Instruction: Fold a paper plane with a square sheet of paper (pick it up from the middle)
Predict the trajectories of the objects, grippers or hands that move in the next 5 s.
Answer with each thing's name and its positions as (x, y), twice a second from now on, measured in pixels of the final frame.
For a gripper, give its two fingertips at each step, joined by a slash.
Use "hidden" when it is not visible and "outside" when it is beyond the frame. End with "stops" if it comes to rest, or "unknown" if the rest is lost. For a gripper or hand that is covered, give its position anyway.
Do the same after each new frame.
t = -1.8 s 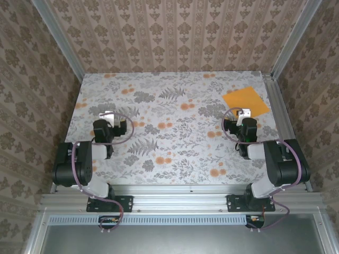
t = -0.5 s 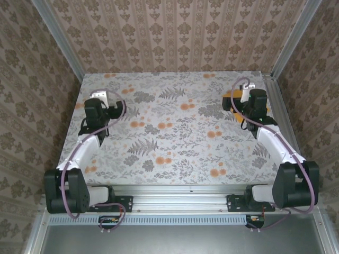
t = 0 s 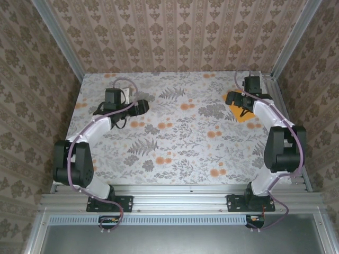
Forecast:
orange paper sheet: (246, 103) (246, 103) (246, 103) (244, 104) (238, 105) (226, 111) (226, 115) (226, 115) (225, 115) (213, 119) (193, 128)
robot's left gripper: (131, 109)/(146, 106) (142, 110)/(156, 108) (145, 113)/(159, 111) (146, 115)/(159, 112) (145, 121)/(159, 118) (142, 123)/(157, 122) (139, 124)/(154, 123) (139, 125)/(153, 123) (139, 125)/(154, 123) (140, 126)/(154, 124) (136, 128)/(151, 126)
robot's right gripper: (230, 100)/(248, 104) (234, 101)/(250, 108) (233, 104)/(248, 110) (231, 109)/(247, 114) (221, 111)/(237, 114) (205, 119)/(221, 120) (201, 120)/(218, 121) (218, 113)/(234, 115) (215, 114)/(230, 115) (203, 120)/(218, 119) (180, 133)/(194, 128)

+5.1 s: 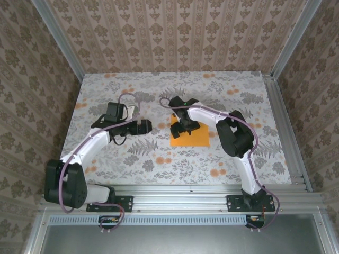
orange paper sheet: (189, 130) (187, 132) (185, 133) (185, 133) (185, 133) (184, 133) (184, 132) (185, 132) (185, 131) (182, 133) (178, 135)
robot's left gripper: (135, 129)/(150, 127) (134, 131)/(149, 129) (136, 133)/(151, 130) (137, 134)/(151, 131) (137, 134)/(151, 132) (137, 134)/(151, 132) (137, 135)/(152, 132) (137, 135)/(152, 132) (138, 135)/(153, 132) (135, 131)/(150, 128) (146, 130)/(160, 127)
robot's right gripper: (177, 136)/(191, 130) (175, 135)/(191, 130) (178, 133)/(195, 132) (177, 133)/(193, 133) (176, 133)/(192, 133) (176, 133)/(191, 133) (177, 133)/(189, 133) (178, 132)/(188, 132) (182, 128)/(187, 128) (168, 121)/(173, 121) (175, 130)/(178, 131)

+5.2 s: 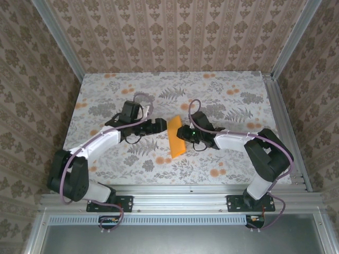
robot's left gripper: (154, 130)/(166, 127) (168, 135)/(175, 133) (174, 140)/(177, 139) (173, 144)/(176, 143) (173, 143)/(176, 143) (173, 143)/(176, 143) (173, 143)/(176, 143) (172, 141)/(177, 140) (166, 140)/(171, 140) (165, 144)/(170, 143) (166, 143)/(171, 142)
robot's right gripper: (177, 134)/(181, 135) (181, 137)/(185, 139) (181, 137)/(185, 139) (181, 138)/(185, 140) (183, 139)/(189, 141) (183, 138)/(188, 140) (182, 140)/(187, 141) (180, 140)/(185, 141) (179, 141)/(184, 142) stops

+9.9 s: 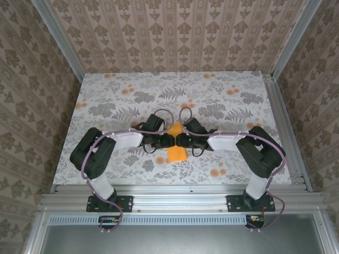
robot's right gripper: (178, 141)/(185, 142) (178, 141)/(185, 142) (178, 142)/(185, 142) (178, 142)/(185, 142) (178, 142)/(185, 142) (178, 142)/(187, 142) (183, 136)/(189, 137) (178, 142)/(180, 142) (181, 143)/(182, 144) (182, 139)/(183, 139) (182, 138)/(183, 138)

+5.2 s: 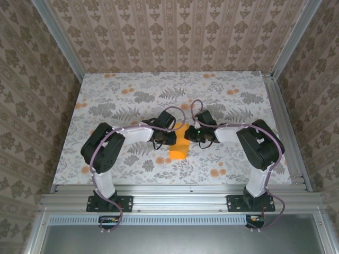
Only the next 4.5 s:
robot's right gripper: (185, 136)/(186, 137) (187, 133)/(188, 133) (183, 133)/(184, 133) (187, 130)/(188, 130) (190, 125)/(191, 125) (183, 128)/(184, 128) (185, 126)/(185, 126) (190, 121)/(191, 121) (187, 130)/(187, 130) (185, 143)/(186, 143)

